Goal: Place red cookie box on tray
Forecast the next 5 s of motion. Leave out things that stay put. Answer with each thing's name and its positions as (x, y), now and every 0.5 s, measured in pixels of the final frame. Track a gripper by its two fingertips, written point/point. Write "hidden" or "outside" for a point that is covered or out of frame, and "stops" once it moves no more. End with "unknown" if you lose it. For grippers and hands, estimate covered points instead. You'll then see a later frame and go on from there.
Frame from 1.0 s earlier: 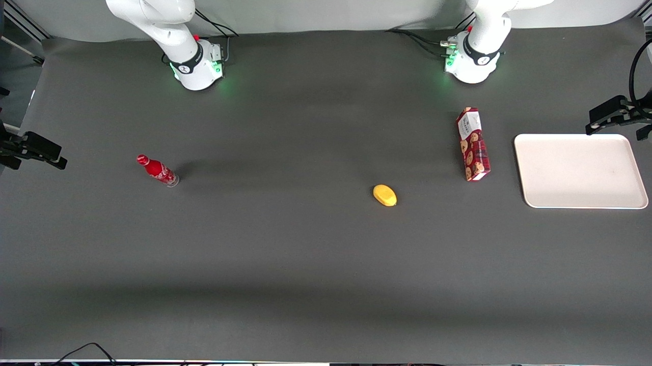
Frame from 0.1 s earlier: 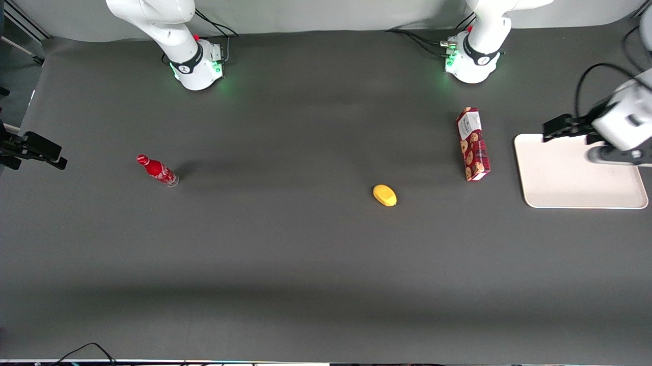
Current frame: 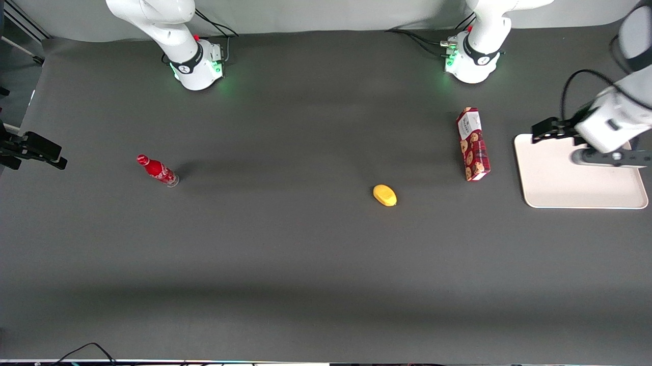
red cookie box: (473, 144) (473, 144) (473, 144) (473, 144) (473, 144) (473, 144) (488, 143) (541, 138) (624, 133) hidden hidden
gripper: (531, 139)/(568, 141) (492, 143)/(523, 144) (469, 143)/(497, 144) (463, 148)/(489, 149) (463, 149)/(482, 150) (469, 150)/(474, 150) (481, 151)/(484, 151) (529, 144)/(533, 144) (627, 146)/(631, 146) outside outside

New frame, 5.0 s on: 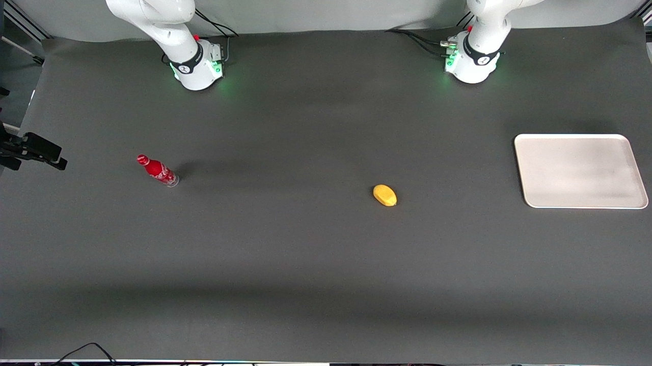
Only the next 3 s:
red cookie box: hidden (648, 168) (640, 167) (632, 166) stops
gripper: outside (648, 174)/(651, 174) (640, 172)/(643, 172) (630, 171)/(633, 171) (623, 171)/(639, 171) (639, 174)/outside outside

